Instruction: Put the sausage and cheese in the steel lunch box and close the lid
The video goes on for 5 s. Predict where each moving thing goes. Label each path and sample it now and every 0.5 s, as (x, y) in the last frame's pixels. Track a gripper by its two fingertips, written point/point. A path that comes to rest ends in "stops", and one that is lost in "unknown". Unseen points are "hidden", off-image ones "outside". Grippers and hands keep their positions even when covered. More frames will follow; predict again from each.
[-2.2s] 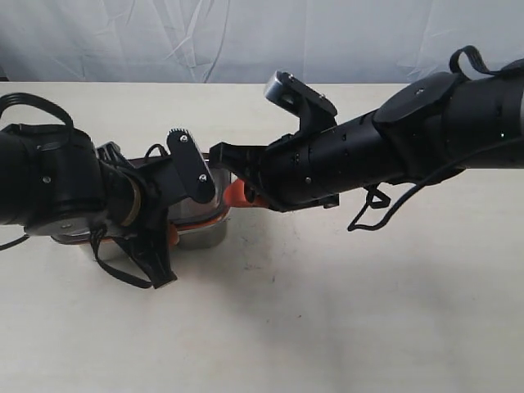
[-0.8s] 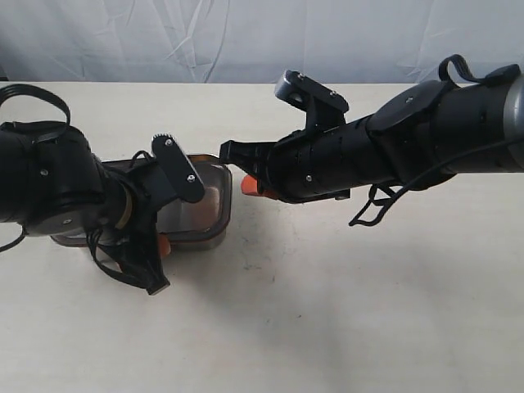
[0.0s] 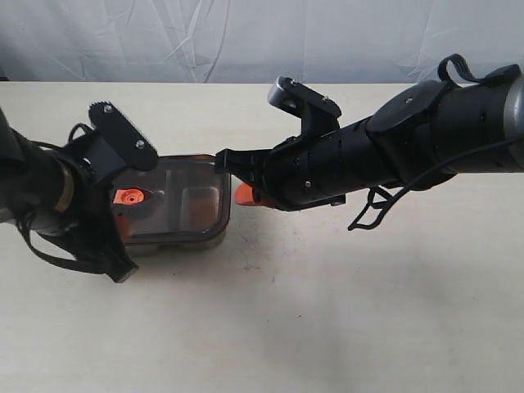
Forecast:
robot's left gripper: (95, 206)/(125, 243) (52, 197)/(57, 202) (40, 196)/(40, 196) (40, 196)/(41, 196) (40, 196)/(41, 196) (18, 178)/(18, 179) outside outside outside (36, 212)/(37, 212) (65, 181)/(66, 181)
robot's right gripper: (238, 195)/(238, 195) (221, 245)/(221, 245) (230, 249)/(230, 249) (228, 228)/(228, 228) (220, 234)/(220, 234) (201, 258)/(201, 258) (192, 261)/(192, 261) (186, 241)/(186, 241) (188, 237)/(188, 237) (190, 180)/(190, 180) (233, 146)/(233, 146)

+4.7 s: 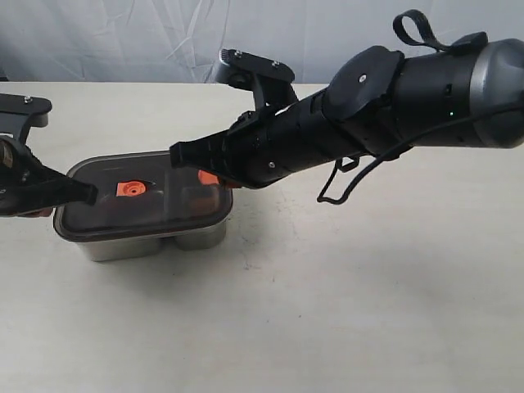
robot's left gripper: (51, 208)/(52, 208) (82, 172)/(82, 172) (83, 167)/(83, 167) (89, 171)/(89, 171) (91, 173)/(91, 173) (68, 137)/(68, 137) outside outside outside outside outside
robot's right gripper: (203, 174)/(203, 174) (213, 143)/(213, 143) (196, 181)/(196, 181) (197, 205)/(197, 205) (197, 210)/(197, 210) (209, 174)/(209, 174) (313, 101)/(313, 101) (383, 144)/(383, 144) outside outside outside

